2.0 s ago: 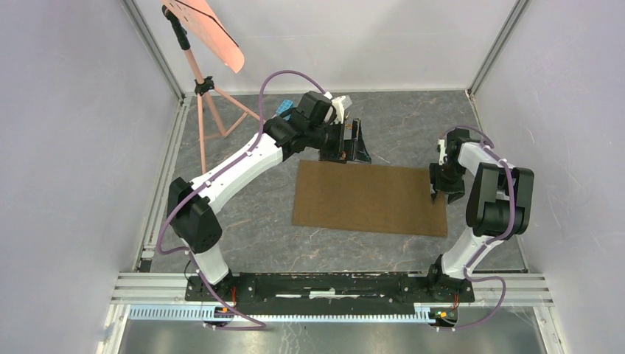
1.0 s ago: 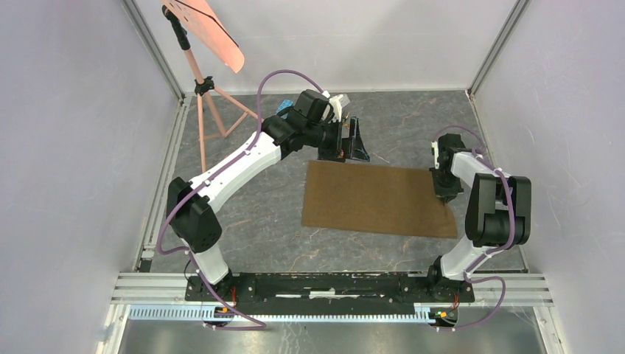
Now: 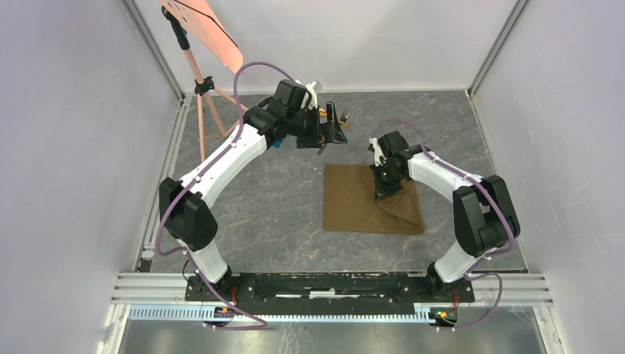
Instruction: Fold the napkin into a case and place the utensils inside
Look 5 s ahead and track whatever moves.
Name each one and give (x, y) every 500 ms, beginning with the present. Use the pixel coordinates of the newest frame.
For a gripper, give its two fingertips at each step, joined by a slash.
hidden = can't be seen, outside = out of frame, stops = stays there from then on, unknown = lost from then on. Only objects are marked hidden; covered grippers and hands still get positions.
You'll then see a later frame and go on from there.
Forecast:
brown cloth napkin: (372, 199) (364, 199) (361, 199) (360, 199) (360, 199) (360, 199) (359, 199) (359, 199) (373, 197) stops
robot's left gripper: (324, 145)/(346, 142) (322, 144)/(345, 141) (321, 142)/(345, 139) (322, 142)/(345, 139) (321, 142)/(344, 139) (321, 142)/(344, 139) (316, 139)/(340, 137) (321, 146)/(343, 146) (339, 183)/(359, 184) (348, 189)/(363, 190) (342, 214)/(357, 216)
robot's right gripper: (377, 199)/(377, 199) (348, 200)/(348, 200) (338, 195)/(338, 195) (328, 186)/(340, 187) (345, 183)/(360, 184) (353, 210)/(368, 212) (324, 220)/(336, 217) (356, 208)/(360, 207) (400, 197)/(410, 197) (390, 196)/(397, 195) (379, 192)/(383, 191)

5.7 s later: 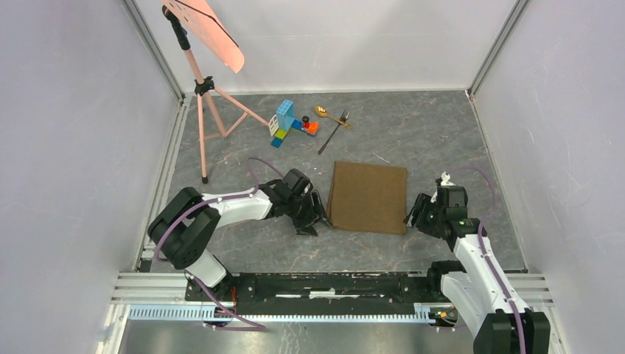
robot's left gripper: (318, 233)/(332, 226) (328, 227)/(337, 220) (328, 229)/(334, 225) (328, 229)/(333, 226) (330, 227)/(332, 226) (332, 224)/(332, 224) (335, 215)/(335, 215) (343, 181)/(343, 181) (330, 204)/(330, 204) (328, 217)/(328, 217) (329, 216)/(329, 216)
robot's right gripper: (404, 221)/(418, 226) (398, 224)/(408, 230) (399, 227)/(406, 232) (399, 229)/(404, 232) (401, 233)/(401, 233) (402, 235)/(402, 235) (403, 232)/(403, 232) (403, 203)/(403, 203) (398, 210)/(398, 210) (395, 221)/(395, 221) (398, 224)/(398, 224)

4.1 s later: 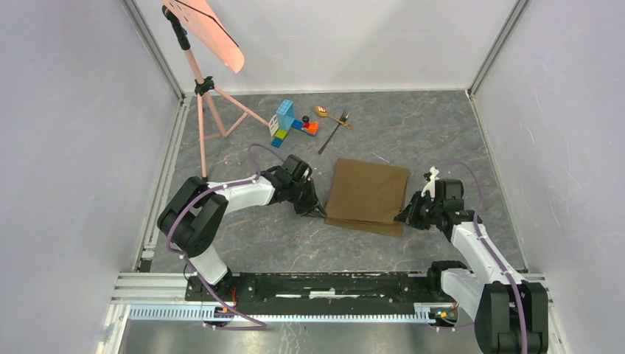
robot's left gripper: (326, 215)/(326, 215) (329, 216)/(329, 216) (328, 218)/(328, 218) (328, 222)/(328, 222) (326, 226)/(326, 226) (317, 230)/(325, 227) (329, 228)/(332, 227) (326, 231)/(329, 230) stops
robot's right gripper: (396, 219)/(396, 219) (396, 222)/(396, 222) (397, 225)/(397, 225) (397, 228)/(397, 228) (397, 230)/(397, 230) (398, 217)/(406, 219) (388, 230)/(393, 231) (360, 209)/(369, 209) (328, 193)/(329, 194) (320, 176)/(322, 176) (327, 151)/(335, 151)

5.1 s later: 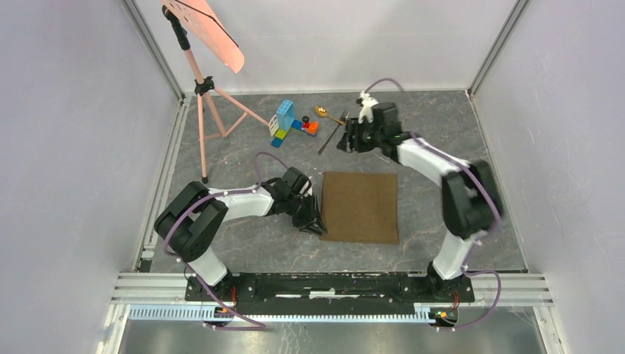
robot's right gripper: (340, 146)/(351, 145) (392, 222)/(401, 223) (391, 228)/(397, 229) (392, 235)/(396, 236) (392, 236)/(395, 236) (392, 235)/(396, 235) (392, 235)/(394, 235) (387, 232)/(387, 232) (347, 190)/(347, 190) (329, 173)/(329, 173) (329, 175)/(329, 175)

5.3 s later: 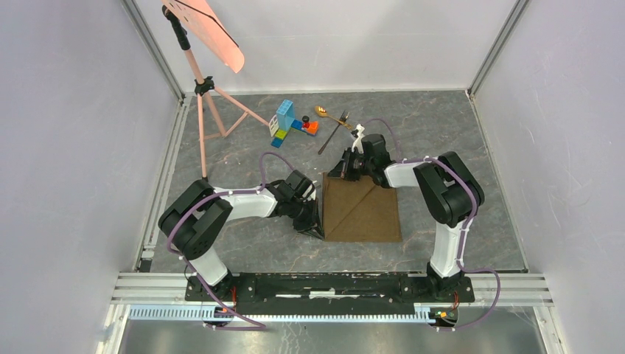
robot's left gripper: (323, 237)/(323, 237) (322, 237)/(324, 236) (311, 235)/(319, 234) (336, 191)/(337, 191) (324, 188)/(329, 186) (322, 181)/(330, 180) (320, 184)/(325, 184) (321, 183)/(325, 183) stops
robot's right gripper: (330, 175)/(330, 175) (329, 173)/(332, 173) (362, 152)/(370, 152) (368, 169)/(371, 169) (380, 181)/(386, 181) (382, 175)/(391, 178) (382, 175)/(391, 178) (386, 177)/(386, 177) (384, 170)/(391, 173) (388, 174)/(388, 174) (386, 168)/(392, 169)

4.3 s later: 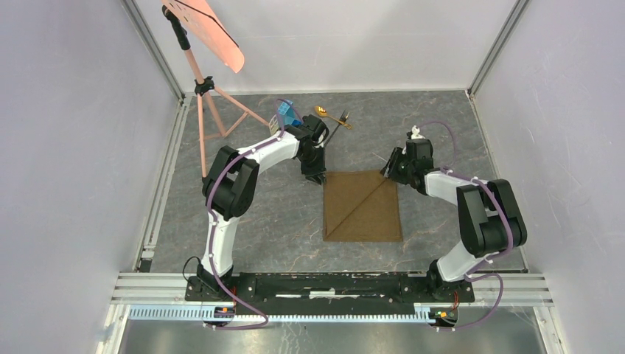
robot's left gripper: (322, 183)/(325, 182) (321, 182)/(325, 181) (320, 178)/(327, 177) (304, 177)/(319, 176) (298, 195)/(314, 194) (293, 194)/(309, 192) (286, 195)/(302, 193) (286, 195)/(302, 192) (289, 196)/(305, 192) (317, 207)/(329, 192) (333, 204)/(341, 193)
robot's right gripper: (383, 172)/(390, 174) (386, 173)/(391, 175) (386, 169)/(393, 171) (360, 196)/(366, 194) (379, 213)/(382, 212) (351, 202)/(363, 195) (340, 224)/(350, 218) (341, 228)/(350, 221) (344, 222)/(344, 222) (348, 225)/(348, 225) (349, 222)/(349, 222)

